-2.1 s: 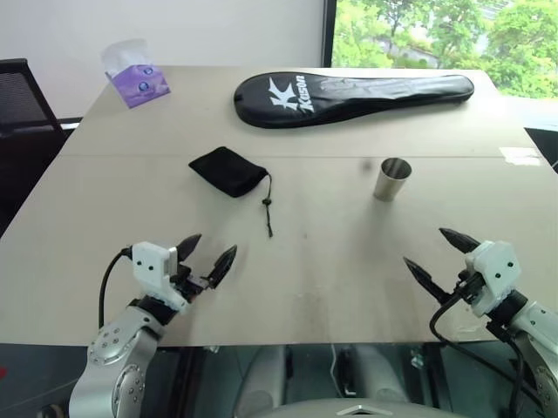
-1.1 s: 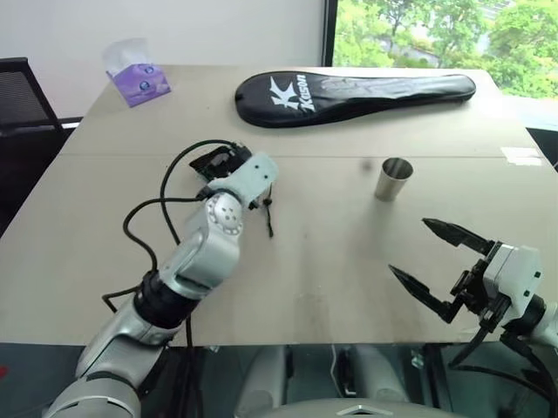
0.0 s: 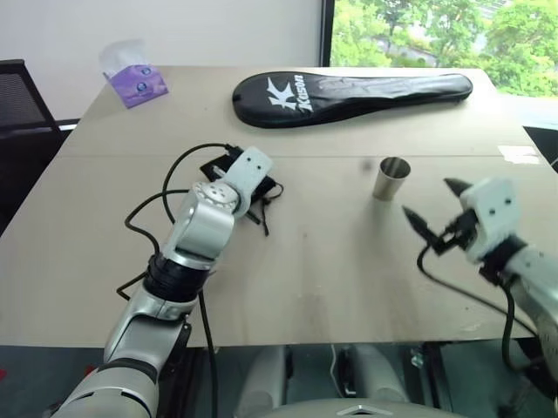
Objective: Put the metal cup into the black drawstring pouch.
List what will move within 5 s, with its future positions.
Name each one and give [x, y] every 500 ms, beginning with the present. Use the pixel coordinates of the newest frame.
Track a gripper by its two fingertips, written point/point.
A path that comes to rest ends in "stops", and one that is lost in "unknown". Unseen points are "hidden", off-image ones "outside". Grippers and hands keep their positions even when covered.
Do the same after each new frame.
black drawstring pouch: [240, 179] [241, 184] [246, 192] [292, 202] [297, 205] [286, 193] [267, 192] [263, 196] [271, 197] [270, 200] [265, 197]
metal cup: [393, 179] [398, 178] [403, 177] [367, 210] [333, 223] [314, 222] [306, 210] [303, 206] [302, 206] [302, 213] [295, 228]
left gripper: [245, 186]/[255, 198] [248, 190]/[256, 200] [259, 200]/[262, 205] [305, 202]/[308, 208] [315, 207]/[316, 212] [305, 204]/[305, 209] [292, 203]/[292, 208] [284, 203]/[284, 208] stops
right gripper: [402, 206]/[443, 179] [404, 158]/[431, 148] [402, 172]/[405, 165] [378, 208]/[383, 198] [344, 225]/[349, 216] [321, 224]/[326, 216] [310, 216]/[315, 208] [309, 214]/[315, 207] [311, 215]/[317, 208] [311, 221]/[316, 214] [303, 229]/[308, 222]

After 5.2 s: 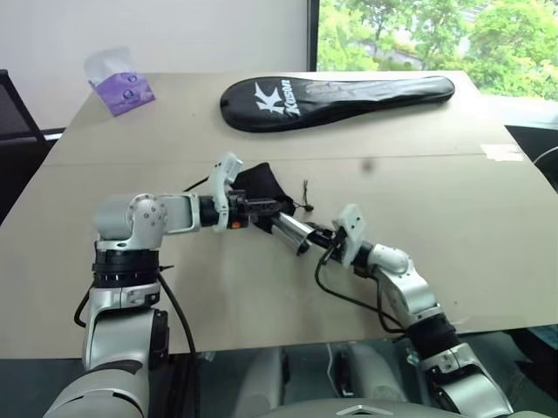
black drawstring pouch: [263, 196] [257, 196] [257, 183] [240, 185] [248, 180] [258, 190] [251, 187] [250, 188] [266, 195] [275, 198] [276, 199]
metal cup: [292, 233] [291, 224] [276, 202] [251, 197] [256, 190] [266, 193] [258, 192] [255, 196] [273, 199] [284, 200] [285, 202]
left gripper: [282, 204]/[282, 209] [276, 209]/[277, 214] [284, 203]/[285, 208] [273, 197]/[275, 202] [280, 188]/[282, 193] [268, 176]/[269, 180] [258, 173]/[259, 177] [251, 178]/[253, 182] [292, 168]/[301, 181] [324, 160]/[333, 178] [336, 165]/[339, 175]
right gripper: [300, 233]/[304, 225] [296, 225]/[301, 218] [282, 207]/[287, 200] [254, 200]/[258, 193] [256, 197]/[263, 185] [279, 207]/[299, 172] [276, 199]/[285, 185] [293, 192]/[296, 189] [324, 175]/[327, 172] [337, 168]/[340, 164] [339, 169]/[342, 165]

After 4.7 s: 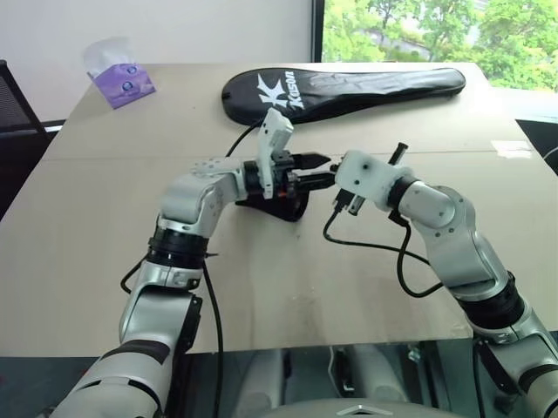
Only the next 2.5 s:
black drawstring pouch: [276, 198] [276, 200] [278, 201] [281, 201] [289, 199] [289, 199]
left gripper: [331, 159]/[338, 178] [339, 168]/[339, 173] [344, 167]/[345, 176] [348, 165]/[350, 179] [330, 180]/[333, 186] [317, 187]/[322, 199]
right gripper: [337, 169]/[340, 165] [341, 169]/[344, 165] [346, 166]/[348, 162] [347, 164]/[350, 160] [390, 155]/[392, 152] [422, 189]/[432, 182]

